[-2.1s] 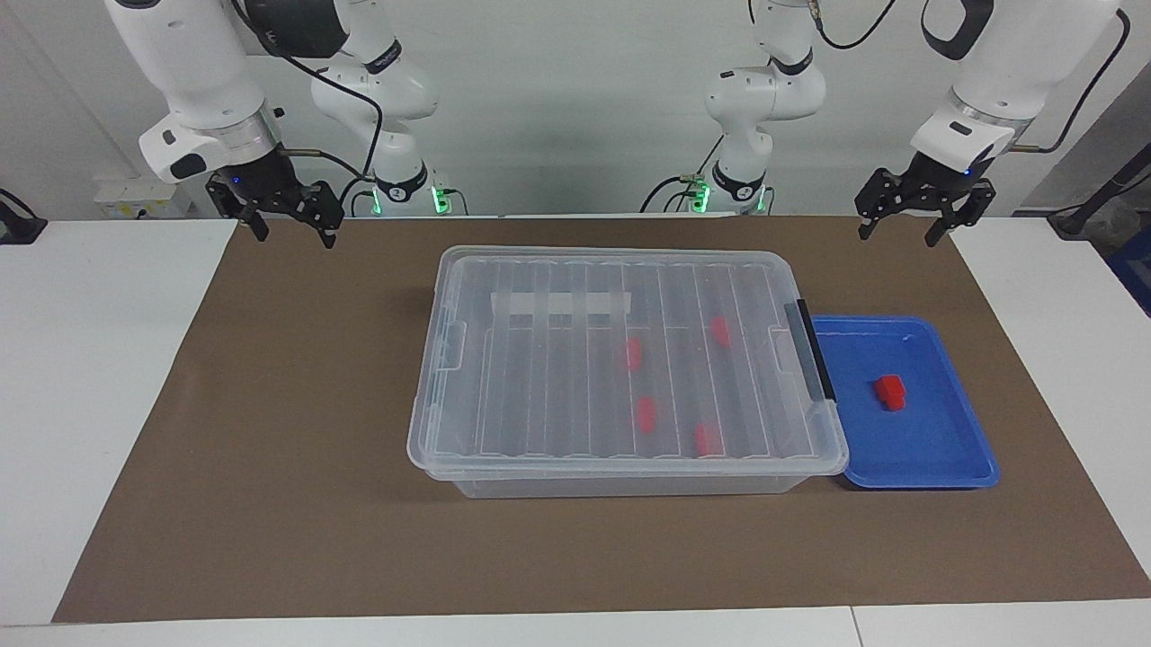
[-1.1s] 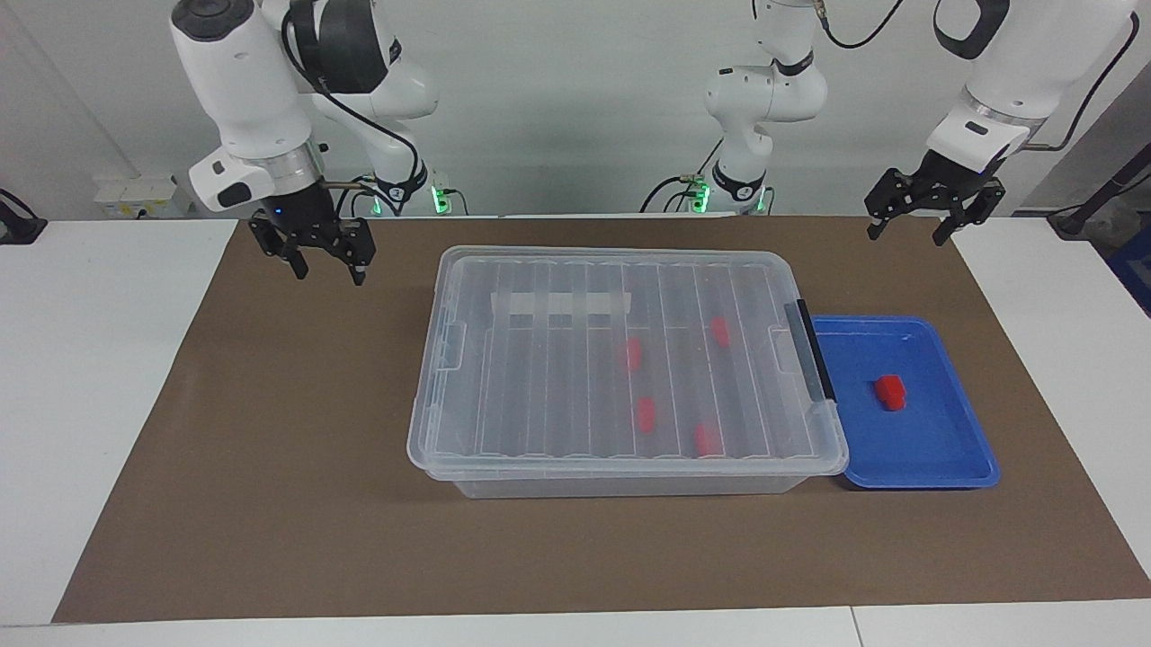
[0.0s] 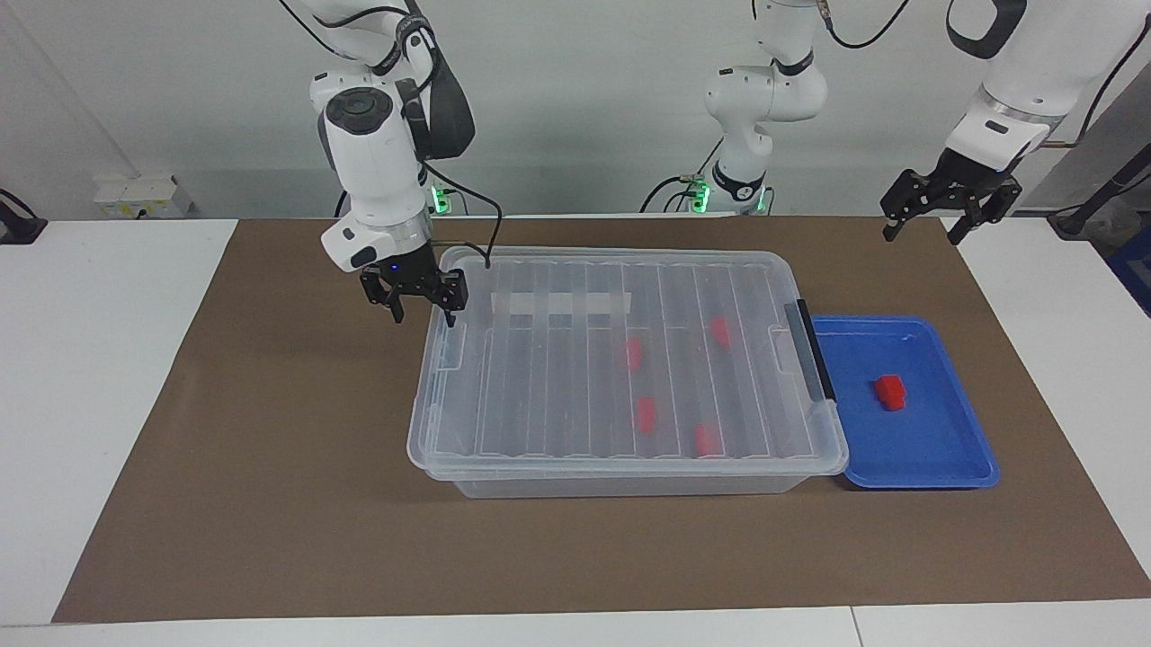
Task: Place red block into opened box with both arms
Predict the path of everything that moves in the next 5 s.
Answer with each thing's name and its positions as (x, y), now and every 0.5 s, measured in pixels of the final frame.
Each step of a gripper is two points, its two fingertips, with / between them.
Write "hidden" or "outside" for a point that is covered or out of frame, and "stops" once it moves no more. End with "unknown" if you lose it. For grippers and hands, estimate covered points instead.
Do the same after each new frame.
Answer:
clear plastic lid: (622, 356) (618, 356) (564, 358) (504, 358) (480, 358) (475, 358) (469, 358) stops
red block: (890, 390) (890, 390) (890, 390) (890, 390) (890, 390) (890, 390) (890, 390) (890, 390) (893, 389) (892, 362) (857, 340)
robot's left gripper: (894, 236)/(954, 239) (898, 237)/(958, 239) (895, 237)/(955, 239) (908, 279)/(966, 277) (900, 363)/(951, 357) (894, 394)/(941, 386) (888, 403)/(928, 396) (879, 400)/(916, 395) (885, 398)/(902, 396) (892, 370)/(910, 367) (838, 341)/(855, 335)
robot's right gripper: (402, 319)/(450, 323) (390, 323)/(438, 324) (337, 328)/(387, 327) (270, 332)/(321, 327) (253, 331)/(306, 326) (245, 330)/(298, 326) (237, 330)/(291, 326) (223, 328)/(280, 325) (216, 298)/(277, 299) (229, 264)/(292, 267) (224, 248)/(289, 251)

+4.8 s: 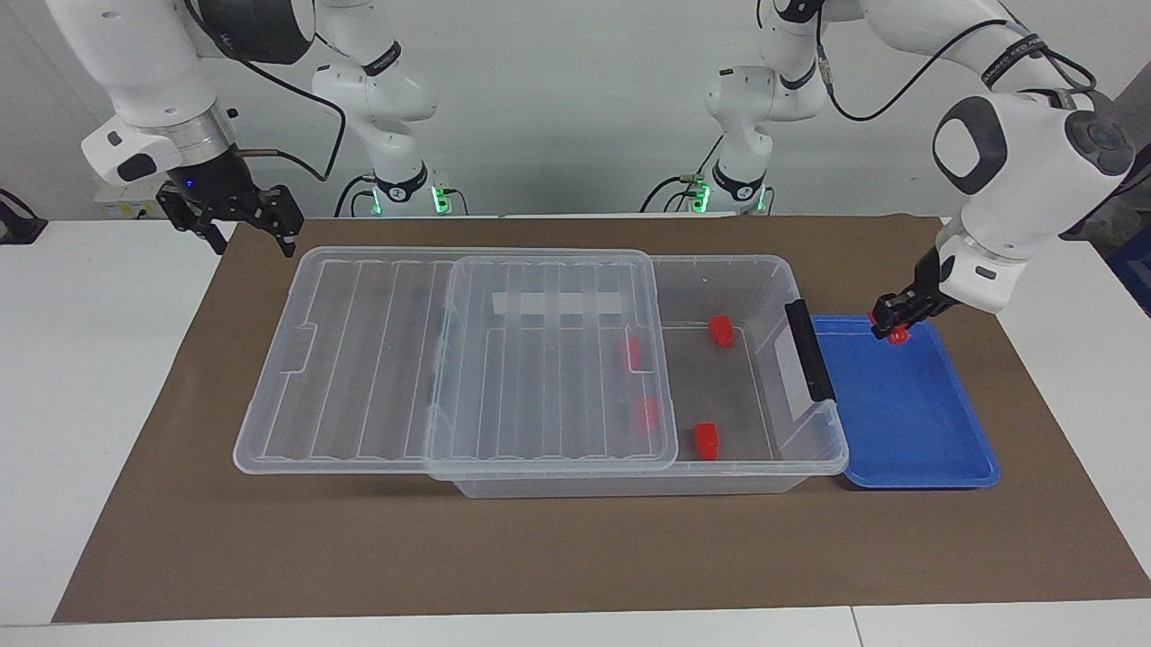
clear plastic lid: (466, 358) (466, 358) (466, 358) (466, 358) (466, 358) (466, 358) (467, 358) (514, 356) (581, 356) (611, 356) (622, 356)
red block: (892, 329) (796, 358) (738, 384) (729, 397) stops
robot's left gripper: (880, 334)/(898, 330) (772, 362)/(789, 357) (724, 403)/(741, 399) (721, 407)/(737, 403) (720, 400)/(764, 387) (831, 278)/(885, 266) (908, 224)/(965, 219) (909, 253)/(965, 248) (905, 243)/(961, 239) (889, 256)/(943, 252) (888, 254)/(941, 250)
robot's right gripper: (224, 249)/(288, 252) (224, 248)/(291, 251) (226, 249)/(292, 252) (219, 261)/(285, 265) (214, 304)/(254, 308) (230, 351)/(231, 351) (253, 361)/(254, 361) (316, 359)/(317, 359) (384, 352)/(385, 352) (414, 346)/(415, 346) (417, 344)/(422, 343)

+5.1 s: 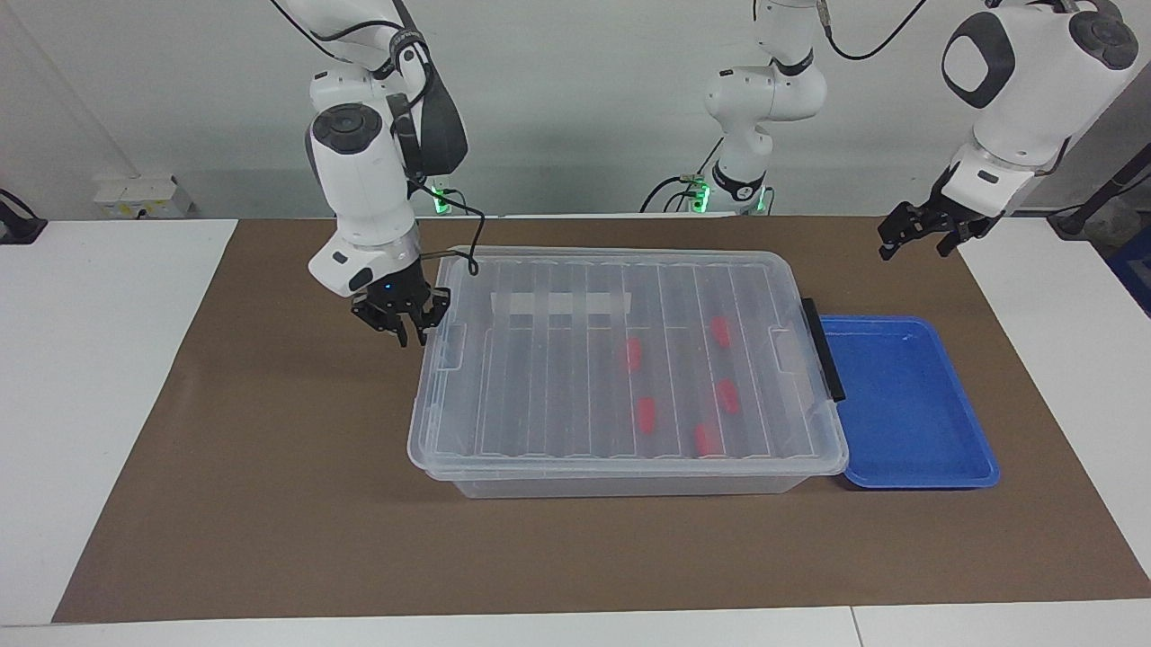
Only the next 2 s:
robot's right gripper: (405, 342)/(421, 341) (294, 300)/(355, 306) (239, 255)/(301, 266) (242, 244)/(306, 254) (246, 246)/(310, 255)

